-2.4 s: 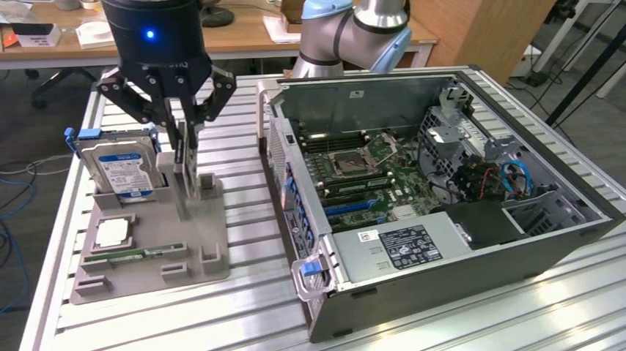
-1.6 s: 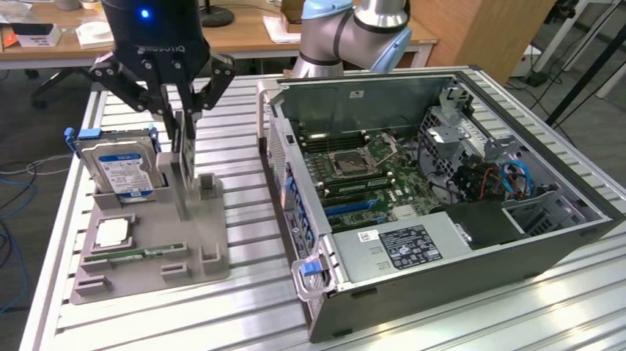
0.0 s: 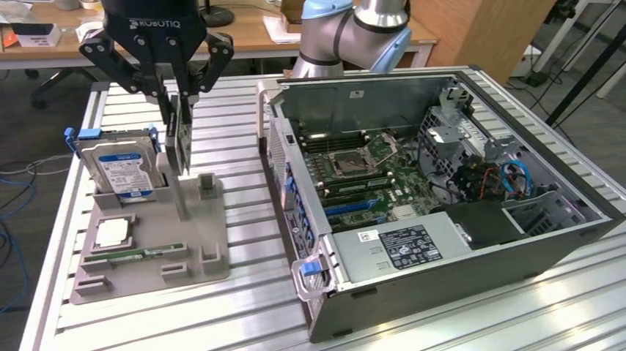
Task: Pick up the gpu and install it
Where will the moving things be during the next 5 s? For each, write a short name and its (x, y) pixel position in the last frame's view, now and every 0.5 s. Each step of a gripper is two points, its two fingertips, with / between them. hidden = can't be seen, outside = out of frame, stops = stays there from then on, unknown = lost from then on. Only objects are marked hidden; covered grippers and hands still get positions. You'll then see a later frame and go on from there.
graphics card: (177, 129) (178, 128) (182, 128) (182, 128) (183, 128) (186, 127) (190, 126) (196, 126) (202, 125) (208, 125) (215, 124)
gripper: (187, 122)/(172, 122) (188, 122)/(172, 122) (191, 122)/(176, 122) (192, 121)/(176, 122) (193, 121)/(177, 122) (196, 121)/(181, 122) (200, 121)/(185, 121) (205, 120)/(191, 121) (211, 120)/(196, 120) (218, 119)/(203, 119) (224, 119)/(210, 119)

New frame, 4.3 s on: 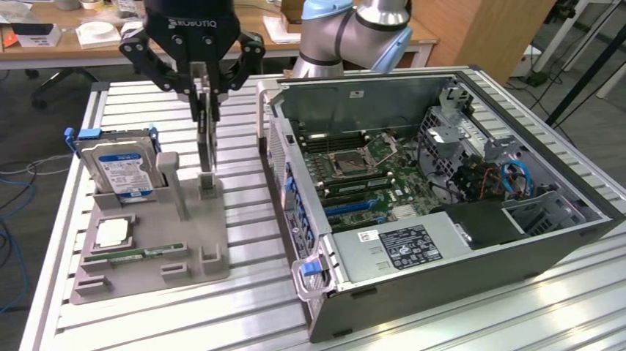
graphics card: (205, 125) (212, 124) (219, 123) (226, 123) (233, 122) (241, 121) (247, 121) (252, 120) (258, 120) (263, 119) (269, 118)
gripper: (215, 119)/(200, 120) (222, 119)/(207, 119) (227, 118)/(213, 119) (232, 118)/(218, 118) (240, 117)/(225, 117) (247, 116)/(233, 117) (252, 116)/(238, 116) (257, 115)/(243, 116) (262, 115)/(249, 115) (268, 114)/(255, 115) (274, 114)/(260, 114)

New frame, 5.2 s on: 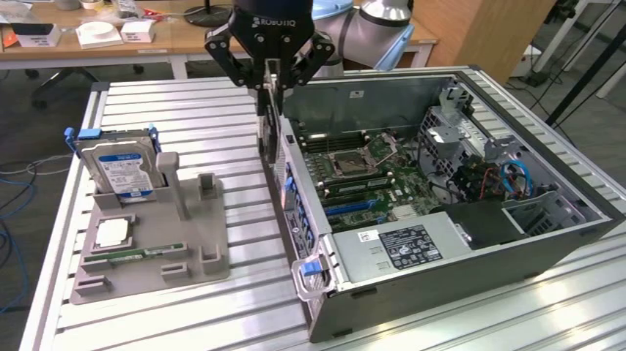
graphics card: (272, 118) (278, 117) (284, 117) (289, 116) (296, 116) (302, 115) (307, 115) (311, 115) (317, 114) (321, 114) (326, 113)
gripper: (276, 114)/(262, 114) (281, 113)/(268, 114) (287, 113)/(274, 113) (293, 112)/(279, 112) (298, 112)/(285, 112) (303, 111)/(290, 111) (308, 111)/(295, 111) (313, 110)/(300, 111) (318, 110)/(305, 110) (322, 109)/(310, 110) (327, 109)/(314, 109)

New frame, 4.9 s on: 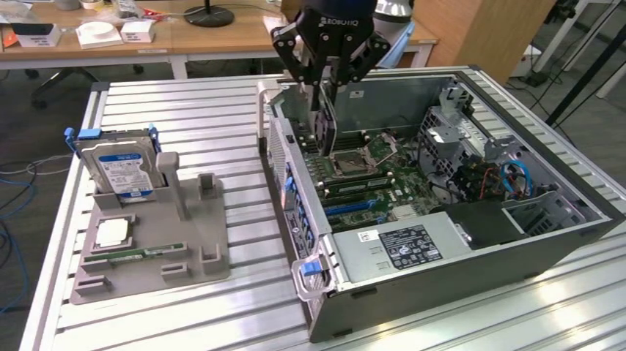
graphics card: (325, 113) (330, 113) (335, 112) (339, 112) (343, 112) (347, 111) (351, 111) (356, 110) (360, 110) (365, 110) (369, 109)
gripper: (326, 109)/(313, 109) (330, 109)/(318, 109) (335, 108)/(323, 108) (340, 108)/(327, 108) (344, 107)/(332, 108) (348, 107)/(336, 107) (352, 107)/(340, 107) (356, 106)/(344, 107) (360, 106)/(348, 106) (365, 106)/(353, 106) (369, 105)/(358, 105)

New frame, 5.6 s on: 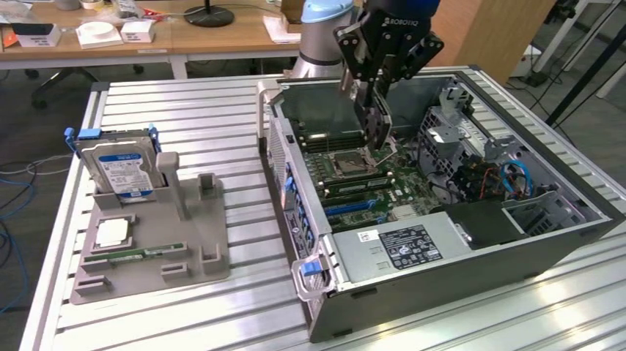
graphics card: (374, 109) (378, 109) (382, 109) (386, 108) (390, 108) (393, 108) (396, 107) (400, 107) (404, 107) stops
gripper: (374, 105)/(363, 105) (378, 104)/(367, 104) (382, 104)/(371, 104) (386, 104)/(374, 104) (389, 103)/(378, 103) (393, 103)/(383, 103) (397, 103)/(386, 103) (401, 102)/(390, 102) (404, 102)/(393, 102) stops

